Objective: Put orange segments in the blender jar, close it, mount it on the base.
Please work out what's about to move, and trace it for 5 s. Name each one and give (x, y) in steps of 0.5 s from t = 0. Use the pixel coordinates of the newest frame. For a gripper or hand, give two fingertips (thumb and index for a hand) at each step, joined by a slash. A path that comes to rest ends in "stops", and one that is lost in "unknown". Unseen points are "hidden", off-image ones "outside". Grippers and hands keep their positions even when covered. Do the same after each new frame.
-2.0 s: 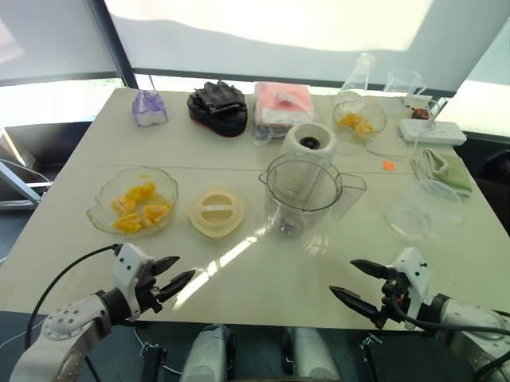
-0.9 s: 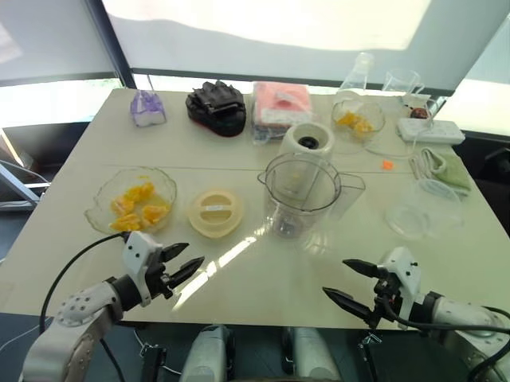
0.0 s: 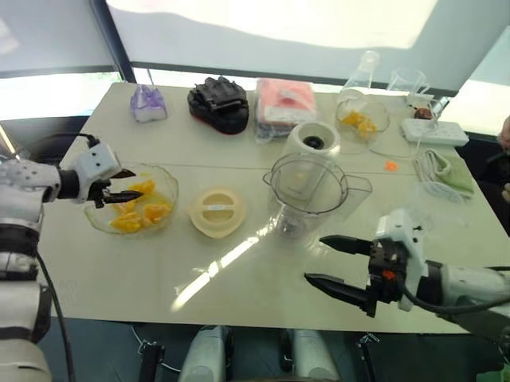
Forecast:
orange segment: (156, 212) (156, 212) (156, 212) (153, 208) (154, 135) (284, 138) (290, 175) (292, 190) (284, 230) stops
left gripper: (143, 193)/(135, 174) (157, 216)/(155, 199) (153, 220)/(152, 205) (151, 212)/(148, 203) (151, 144)/(147, 133) (276, 148)/(277, 132) (280, 178)/(285, 168) (289, 180)/(297, 166) (301, 169)/(313, 140) (270, 144)/(264, 113) (271, 161)/(267, 131)
right gripper: (304, 275)/(320, 240) (293, 275)/(313, 243) (289, 272)/(311, 240) (286, 271)/(308, 240) (288, 271)/(308, 241) (297, 274)/(320, 249) (333, 252)/(365, 233) (351, 241)/(386, 225) (352, 236)/(387, 222) (363, 231)/(400, 221) (392, 225)/(435, 221)
hand on the left: (506, 185)/(503, 193) (503, 191)/(489, 202) (496, 183)/(481, 194) (494, 182)/(481, 193) (496, 189)/(483, 199) (488, 183)/(477, 188) (490, 178)/(477, 185) (485, 181)/(475, 177) (482, 187)/(480, 194) (486, 187)/(483, 195) (487, 185)/(481, 192)
hand on the right: (505, 148)/(499, 139) (504, 144)/(495, 139) (487, 151)/(477, 146) (486, 148)/(467, 143) (490, 131)/(482, 115) (483, 118)/(471, 99) (481, 119)/(466, 106) (493, 158)/(482, 162) (501, 175)/(485, 171) stops

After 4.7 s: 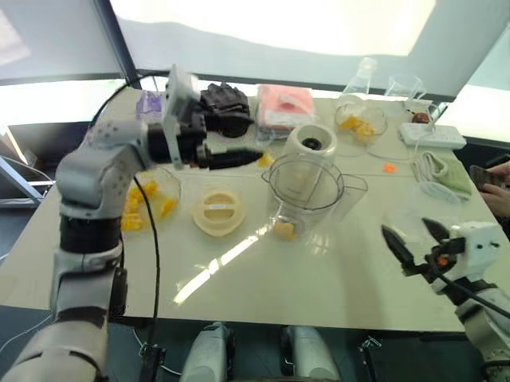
clear plastic measuring cup: (424, 209) (424, 209) (424, 209) (424, 209) (422, 208) (420, 207) (419, 207) (418, 204) (417, 202) (415, 201) (415, 198)
left gripper: (264, 154)/(255, 121) (275, 165)/(273, 136) (286, 175)/(290, 150) (301, 139)/(304, 114) (285, 176)/(282, 153) (275, 204)/(270, 182) (273, 209)/(267, 187) (273, 208)/(267, 187) (272, 208)/(266, 187) stops
right gripper: (382, 225)/(422, 218) (398, 224)/(441, 223) (413, 223)/(461, 227) (420, 221)/(471, 227) (450, 221)/(496, 227) (453, 226)/(498, 229) (441, 225)/(484, 225) (432, 219)/(473, 218) (431, 216)/(469, 214) (433, 212)/(462, 211) (436, 206)/(451, 205)
hand on the left: (484, 185)/(481, 193) (488, 185)/(481, 192) (492, 185)/(482, 191) (491, 183)/(480, 188) (488, 183)/(474, 185) (486, 182)/(471, 183) stops
hand on the right: (502, 178)/(487, 169) (501, 177)/(487, 169) (499, 175)/(488, 169) (498, 172)/(485, 167) (495, 172)/(481, 166) (493, 173)/(478, 165) (493, 174)/(477, 164) (493, 174)/(477, 163) (491, 171)/(475, 162) stops

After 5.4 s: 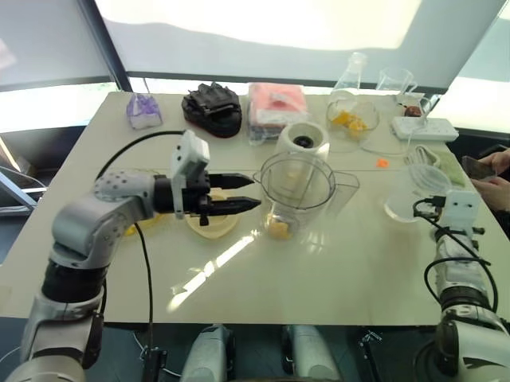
clear plastic measuring cup: (418, 193) (430, 102) (365, 104) (342, 124) (334, 133) (336, 130) (369, 117) (441, 134) (412, 201) (403, 202) (401, 202)
left gripper: (261, 202)/(255, 181) (243, 191)/(237, 172) (228, 189)/(222, 169) (228, 192)/(222, 173) (229, 193)/(223, 174) (232, 192)/(226, 173) (233, 191)/(227, 172) (233, 194)/(228, 175) (237, 218)/(230, 199) (238, 218)/(231, 200) (225, 205)/(218, 188)
right gripper: (438, 200)/(452, 200) (464, 112)/(478, 108) (401, 99)/(411, 88) (373, 101)/(376, 88) (359, 96)/(358, 81) (364, 97)/(362, 82) (403, 111)/(411, 100) (463, 148)/(476, 145) (433, 207)/(446, 207) (419, 212)/(448, 212) (417, 226)/(462, 227)
hand on the left: (486, 178)/(472, 180) (481, 177)/(470, 176) outside outside outside outside outside outside (484, 175)/(472, 178) (476, 171)/(466, 175) (477, 172)/(467, 176)

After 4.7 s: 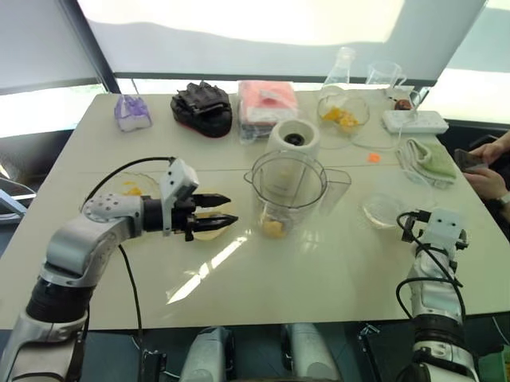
clear plastic measuring cup: (398, 201) (403, 203) (408, 205) stops
cream blender lid: (216, 213) (216, 213) (216, 213) (216, 213) (227, 176) (242, 130) (256, 84) (324, 154) (312, 175) (306, 185) (304, 187)
left gripper: (238, 218)/(231, 200) (216, 197)/(210, 180) (213, 205)/(212, 189) (215, 215)/(216, 198) (228, 180)/(228, 163) (244, 134)/(242, 118) (261, 88)/(256, 72) (324, 158)/(326, 142) (312, 179)/(316, 165) (307, 188)/(311, 175) (305, 190)/(309, 177)
right gripper: (413, 213)/(453, 213) (420, 235)/(469, 236) (381, 262)/(421, 251) (344, 259)/(379, 243) (337, 251)/(370, 236) (335, 246)/(368, 232) (333, 240)/(366, 227) (331, 229)/(365, 220) (331, 226)/(366, 218) (334, 221)/(370, 214) (332, 214)/(368, 207)
hand on the left: (472, 169)/(463, 174) (480, 175)/(470, 178) (481, 179)/(472, 183) (481, 182)/(474, 186) (481, 184)/(476, 188) (482, 186)/(477, 190) (483, 188)/(478, 192) (481, 184)/(475, 188) (483, 186)/(478, 190) (482, 188)/(477, 191) (482, 190)/(474, 194)
hand on the right: (485, 161)/(469, 154) (491, 165)/(475, 158) (494, 171)/(478, 163) (496, 174)/(481, 166) (497, 175)/(483, 168) (498, 177)/(484, 169) (499, 178)/(484, 171) (496, 174)/(481, 167) (499, 176)/(484, 168) (499, 178)/(483, 170) (496, 185)/(480, 173)

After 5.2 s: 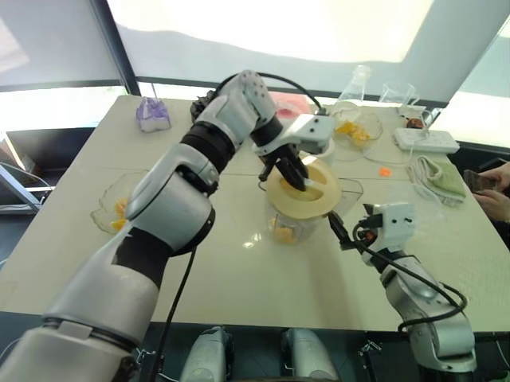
orange segment: (284, 236) (284, 236) (290, 237) (297, 238) (297, 238) (293, 238) (288, 237) (311, 193) (336, 137) (326, 132) (321, 136)
clear plastic measuring cup: (409, 212) (409, 212) (414, 215) (422, 221) (423, 221) (420, 216) (417, 210) stops
cream blender lid: (303, 188) (303, 190) (310, 190) (320, 189) (320, 189) (314, 189) (309, 189) (345, 121) (389, 33) (363, 38) (354, 51)
clear blender jar: (303, 202) (303, 202) (308, 204) (316, 205) (316, 206) (312, 204) (307, 202) (334, 151) (367, 87) (348, 87) (341, 95)
left gripper: (304, 190)/(308, 177) (305, 192)/(308, 179) (314, 192)/(315, 179) (326, 190)/(322, 177) (325, 191)/(321, 177) (328, 157)/(322, 133) (330, 123)/(322, 88) (289, 141)/(272, 114) (267, 180)/(246, 160) stops
right gripper: (329, 212)/(364, 204) (332, 210)/(350, 204) (339, 210)/(351, 205) (347, 212)/(359, 206) (347, 212)/(359, 207) (344, 209)/(355, 204) (340, 207)/(352, 201) (378, 154)/(391, 145) (422, 87)/(437, 75) (392, 88)/(404, 78) (380, 96)/(392, 87)
hand on the left: (483, 191)/(473, 195) (478, 190)/(475, 198) (485, 196)/(482, 201) (499, 203)/(492, 208) (504, 208)/(506, 225) outside outside outside outside outside outside
hand on the right: (496, 189)/(478, 175) (498, 189)/(479, 175) (502, 187)/(488, 176) (503, 182)/(495, 176) (485, 168)/(472, 174) outside outside outside outside outside outside

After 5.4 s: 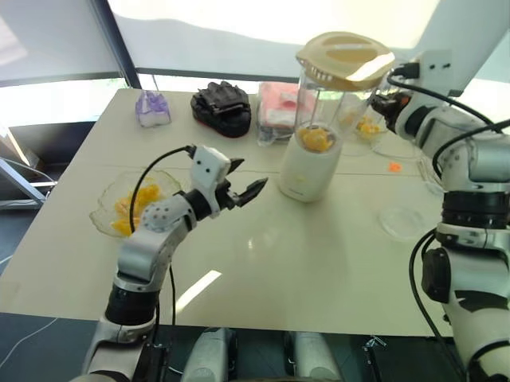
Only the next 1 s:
right gripper: (371, 102)/(382, 95) (363, 111)/(386, 105) (355, 123)/(394, 119)

